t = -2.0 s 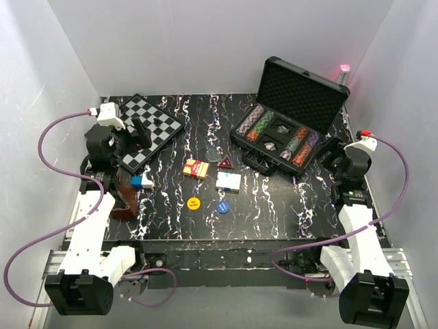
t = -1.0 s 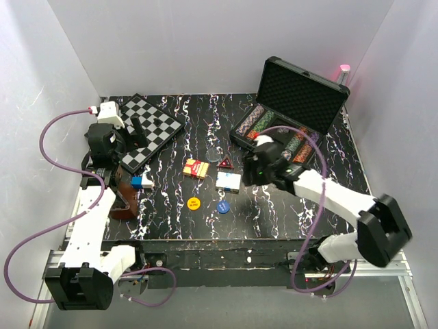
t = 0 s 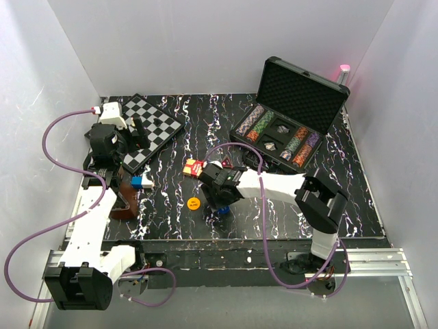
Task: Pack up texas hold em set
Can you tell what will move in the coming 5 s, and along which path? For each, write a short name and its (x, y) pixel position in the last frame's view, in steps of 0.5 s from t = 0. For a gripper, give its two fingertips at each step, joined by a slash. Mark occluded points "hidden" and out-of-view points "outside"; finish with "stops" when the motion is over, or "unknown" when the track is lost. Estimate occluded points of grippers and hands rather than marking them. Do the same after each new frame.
blue small blind button: (223, 207) (223, 207) (224, 208) (224, 208) (224, 208) (224, 208) (225, 206) (226, 204) (248, 173) (270, 142) (272, 143)
robot's right gripper: (214, 208)/(228, 202) (216, 210)/(229, 204) (215, 209)/(228, 203) (216, 209)/(229, 202) (216, 208)/(229, 202) (216, 208)/(229, 203) (217, 208)/(229, 203) (220, 204)/(231, 199) (246, 166)/(257, 163) (266, 135)/(278, 134) (266, 142)/(278, 141)

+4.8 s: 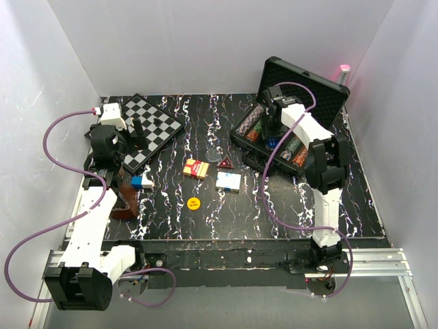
robot's right gripper: (267, 141)/(278, 140) (265, 143)/(277, 142) (265, 145)/(276, 145) (265, 145)/(276, 144) (264, 144)/(277, 144) (260, 136)/(276, 136) (263, 142)/(274, 144) (262, 142)/(272, 145) (260, 142)/(273, 145) (255, 134)/(267, 137) (258, 142)/(270, 146)

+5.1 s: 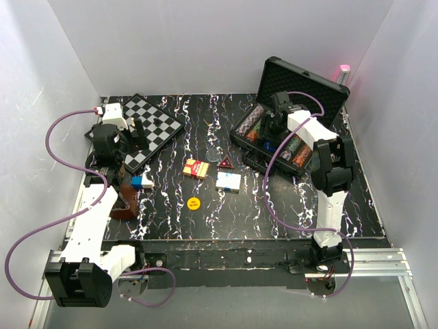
yellow big blind button: (194, 204) (194, 204) (194, 204) (194, 204) (194, 204) (194, 204) (194, 204) (194, 204) (194, 204) (194, 204) (205, 200)
robot's right gripper: (258, 142)/(271, 146) (257, 136)/(272, 137) (256, 138)/(271, 137) (218, 183)/(233, 176) (191, 209)/(204, 199) (187, 209)/(200, 199) (187, 208)/(199, 199) (186, 207)/(198, 198) (187, 207)/(198, 198) (188, 206)/(197, 198) (197, 200)/(207, 193)

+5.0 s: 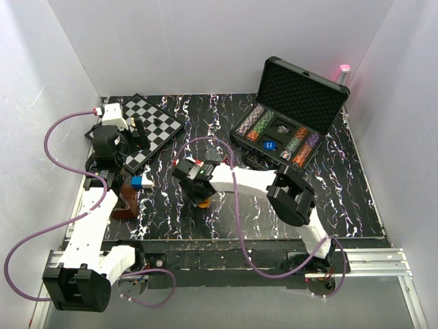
yellow big blind button: (203, 202) (230, 166) (263, 144) (279, 131) (285, 127) stops
robot's right gripper: (197, 202)/(207, 196) (223, 166)/(234, 161) (263, 132)/(275, 131) (277, 122)/(289, 121) (280, 124)/(291, 123) (279, 126)/(289, 124) (276, 126)/(291, 125) (272, 127)/(287, 126) stops

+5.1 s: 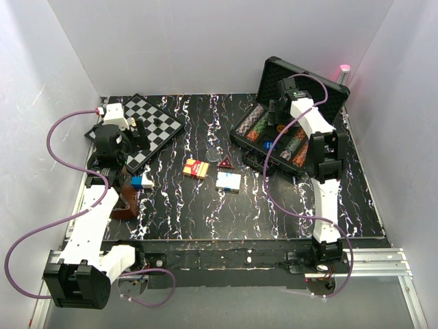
robot's left gripper: (119, 136)/(145, 133) (120, 136)/(145, 133) (120, 136)/(146, 133) (120, 136)/(146, 133) (120, 136)/(146, 133) (120, 136)/(146, 133) (120, 136)/(146, 133) (125, 145)/(151, 143) stops
robot's right gripper: (272, 127)/(289, 128) (270, 124)/(285, 126) (276, 123)/(282, 123) (283, 127)/(287, 128) (283, 129)/(286, 130) (280, 128)/(287, 129) (275, 116)/(290, 118) (247, 146)/(262, 140) (227, 172)/(240, 165) (229, 182)/(243, 178) (218, 196)/(232, 192)

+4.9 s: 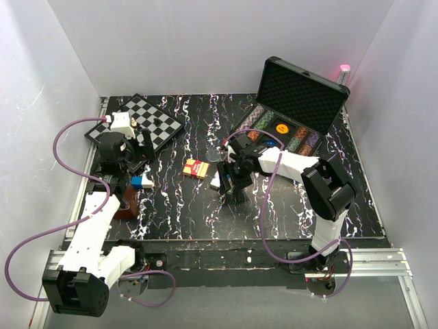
blue and white card deck: (223, 183) (221, 184) (222, 185) (221, 185) (221, 184) (224, 178) (255, 147) (281, 118) (281, 121) (281, 124) (281, 125)
robot's right gripper: (220, 193)/(235, 189) (219, 192)/(234, 183) (221, 190)/(234, 177) (221, 191)/(234, 178) (221, 192)/(233, 180) (225, 186)/(236, 174) (268, 136)/(282, 125) (281, 125)/(292, 113) (285, 129)/(295, 117) (285, 134)/(295, 123) (284, 134)/(294, 122)

